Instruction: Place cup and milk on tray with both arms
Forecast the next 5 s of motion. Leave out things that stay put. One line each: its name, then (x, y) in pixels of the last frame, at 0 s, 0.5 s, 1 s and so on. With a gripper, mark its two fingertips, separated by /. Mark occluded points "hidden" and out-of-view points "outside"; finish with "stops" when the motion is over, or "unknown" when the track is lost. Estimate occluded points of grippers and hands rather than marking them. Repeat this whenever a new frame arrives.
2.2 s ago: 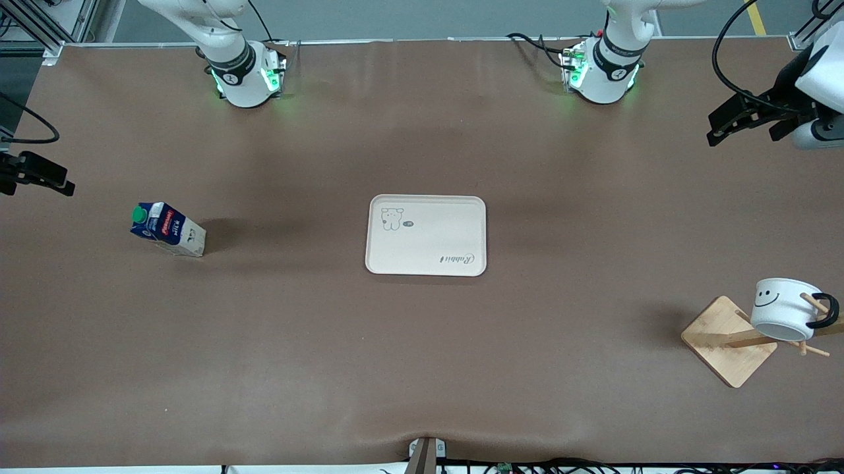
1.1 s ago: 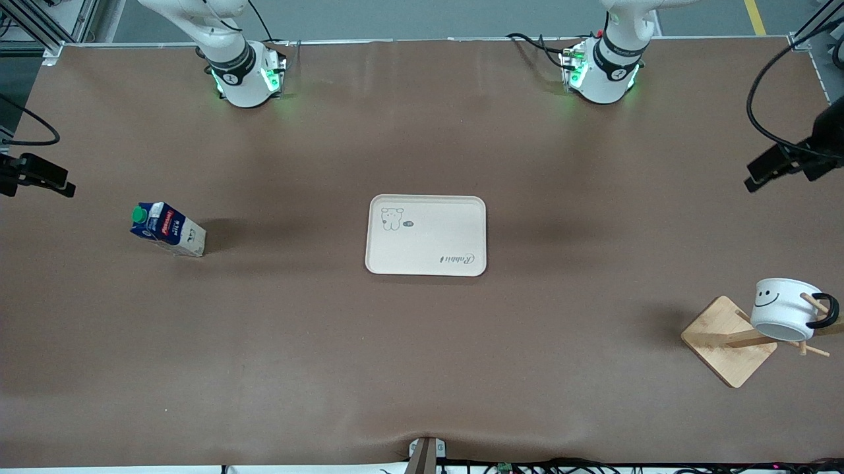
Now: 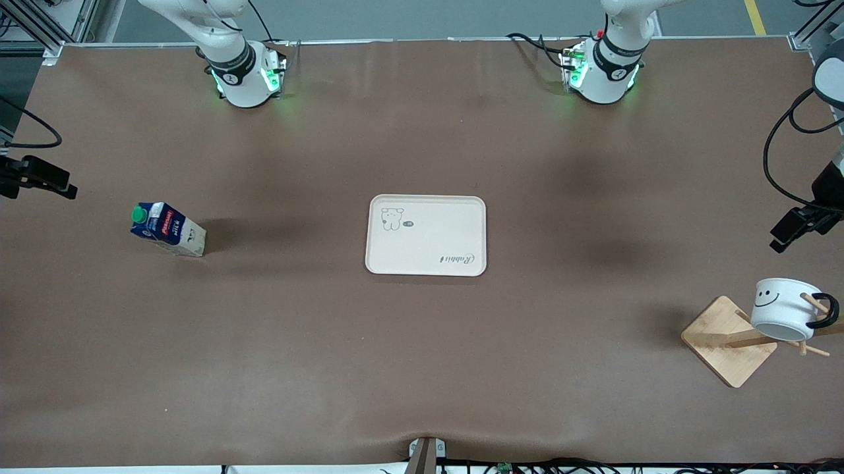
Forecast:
white smiley mug: (789, 309) (789, 309) (789, 309) (788, 310) (785, 311) (773, 313) (732, 312) (674, 291) (578, 266) (514, 252) (486, 240)
robot's left gripper: (778, 250)/(818, 232) (771, 266)/(810, 251) (766, 288)/(801, 276) (769, 295)/(792, 288) (761, 296)/(768, 295) (748, 298)/(752, 298) (714, 291)/(718, 291) (650, 269)/(653, 269) (555, 241)/(558, 241) (498, 229)/(501, 229) (473, 218)/(476, 218)
robot's right gripper: (19, 193)/(73, 194) (32, 203)/(85, 203) (30, 204)/(83, 204) (37, 207)/(88, 207) (74, 226)/(121, 224) (78, 229)/(122, 229) (88, 226)/(129, 228) (105, 221)/(143, 223) (120, 217)/(157, 220) (133, 214)/(163, 217) (133, 217)/(155, 220)

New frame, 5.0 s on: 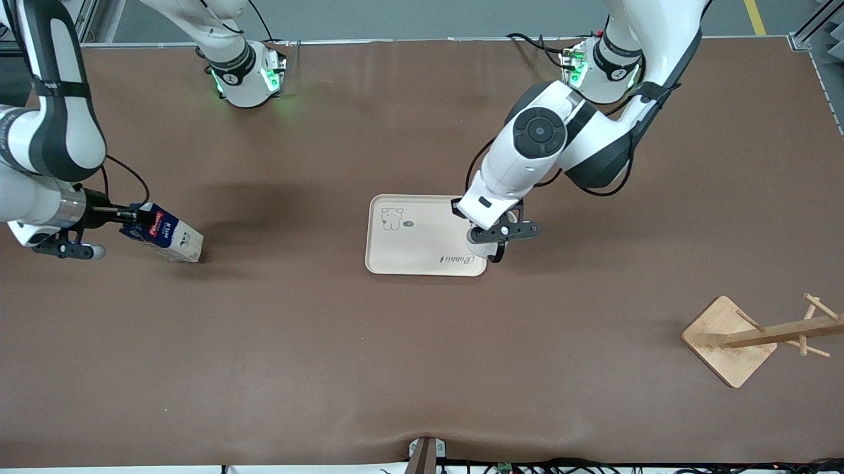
blue and white milk carton: (164, 233) (140, 237) (142, 253) (168, 259) (190, 249) (211, 246) (254, 244) (319, 235) (374, 224) (386, 221) (386, 220)
white smiley mug: (485, 240) (464, 234) (448, 230) (446, 226) (459, 219) (464, 215) stops
robot's left gripper: (472, 218)/(475, 218) (451, 216)/(453, 215) (431, 214)/(433, 213) (425, 215)/(428, 214) (442, 214)/(445, 213) (445, 215)/(448, 214) (440, 218)/(453, 212) (443, 238)/(478, 221) (522, 268)/(558, 246) (646, 275)/(686, 254) (706, 226)/(757, 210)
robot's right gripper: (131, 217)/(154, 220) (97, 220)/(121, 222) (111, 238)/(137, 239) (130, 246)/(156, 245) (156, 233)/(183, 232) (168, 230)/(196, 228) (231, 223)/(259, 222) (304, 212)/(330, 213) (363, 205)/(387, 206) (372, 201)/(403, 205) (365, 206)/(405, 211)

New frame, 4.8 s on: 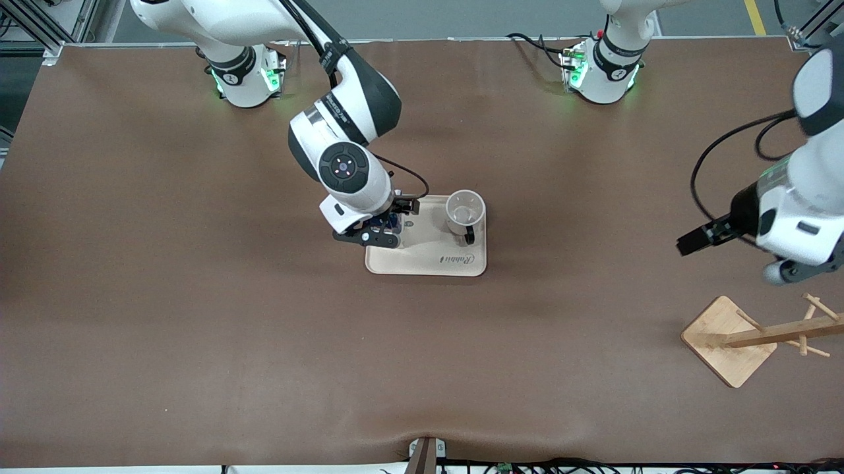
robot's left gripper: (682, 249)/(728, 231) (721, 198)/(778, 185) (735, 163)/(798, 154) (741, 153)/(802, 146) (738, 152)/(800, 145) (731, 152)/(793, 145) (731, 158)/(790, 148) (727, 161)/(786, 151) (712, 159)/(767, 151) stops
robot's right gripper: (367, 205)/(406, 210) (323, 211)/(366, 215) (209, 251)/(258, 247) (106, 278)/(155, 262) (61, 278)/(114, 259) (37, 240)/(90, 223) (47, 180)/(97, 175) (27, 175)/(85, 171) (4, 172)/(66, 170) outside/(49, 181) outside/(49, 182)

